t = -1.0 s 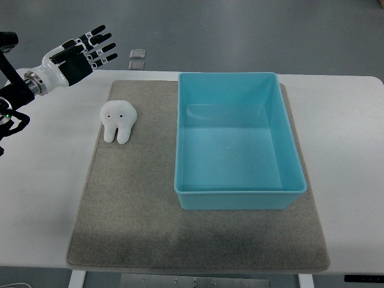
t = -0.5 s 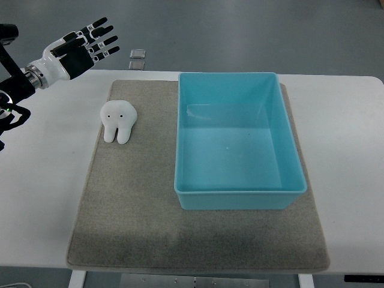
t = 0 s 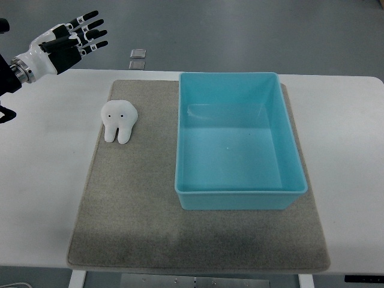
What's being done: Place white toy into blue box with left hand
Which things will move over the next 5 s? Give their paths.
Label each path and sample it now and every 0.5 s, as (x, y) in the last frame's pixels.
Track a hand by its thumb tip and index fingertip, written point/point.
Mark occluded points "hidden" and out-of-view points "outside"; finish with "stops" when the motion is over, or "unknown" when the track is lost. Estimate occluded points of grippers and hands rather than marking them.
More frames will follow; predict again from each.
white tooth-shaped plush toy: (118, 120) (118, 120) (118, 120) (118, 120) (118, 120) (117, 118) (118, 112) (129, 93) (163, 84) (196, 108) (217, 139)
black and white robot hand: (98, 33)/(97, 12) (113, 75)/(117, 35) (112, 98)/(124, 56) (110, 121)/(130, 78) (115, 129)/(135, 86) (117, 127)/(132, 94) (119, 117)/(128, 96) (130, 98)/(139, 76) (163, 90)/(176, 66) (191, 103)/(213, 69) (204, 115)/(238, 63)

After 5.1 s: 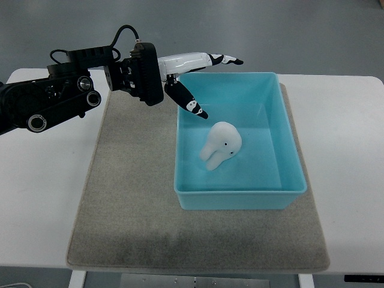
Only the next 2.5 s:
white tooth-shaped plush toy: (221, 145) (209, 142) stops
black and white robot hand: (207, 117)/(242, 62) (175, 61)/(182, 3) (145, 62)/(142, 32) (106, 47)/(110, 34) (91, 44)/(97, 32) (89, 49)/(95, 37)

